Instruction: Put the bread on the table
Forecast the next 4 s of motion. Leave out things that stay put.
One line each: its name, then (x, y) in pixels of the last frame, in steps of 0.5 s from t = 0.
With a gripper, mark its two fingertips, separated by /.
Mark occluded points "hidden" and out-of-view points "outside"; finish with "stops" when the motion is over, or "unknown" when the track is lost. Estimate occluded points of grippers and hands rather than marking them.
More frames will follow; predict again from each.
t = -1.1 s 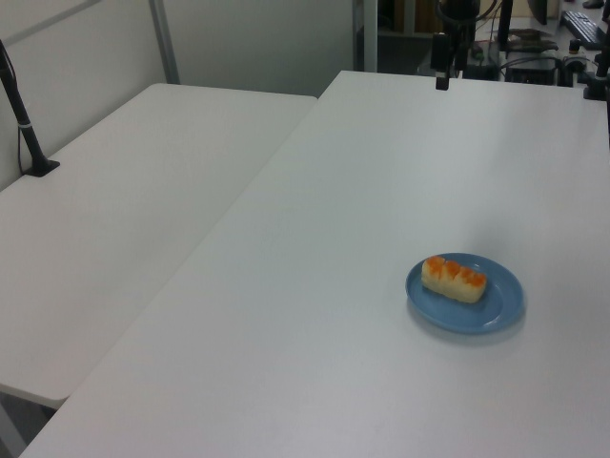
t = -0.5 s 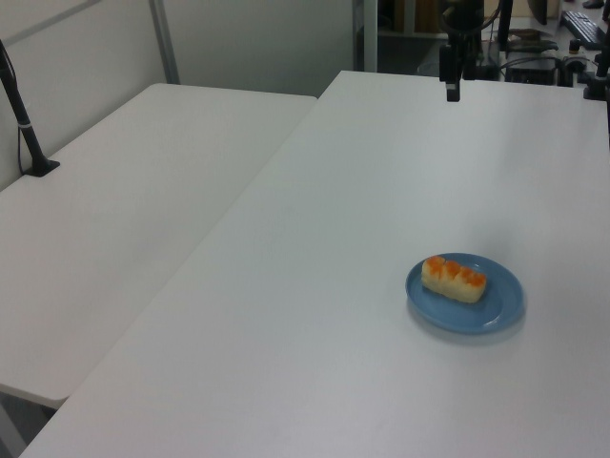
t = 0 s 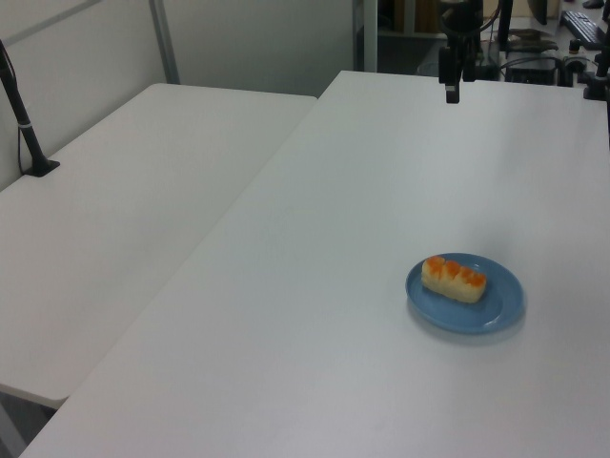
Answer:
bread loaf with orange top: (454, 280) (454, 280) (454, 280) (454, 280) (453, 272) (445, 243) (414, 196) (398, 205) (395, 208)
gripper: (468, 82)/(453, 102) (457, 121)/(446, 143) (449, 205)/(437, 232) (462, 248)/(447, 278) (457, 271)/(447, 292) (448, 224)/(445, 231) (417, 174)/(413, 181) (402, 201)/(394, 214) (428, 132)/(414, 155)

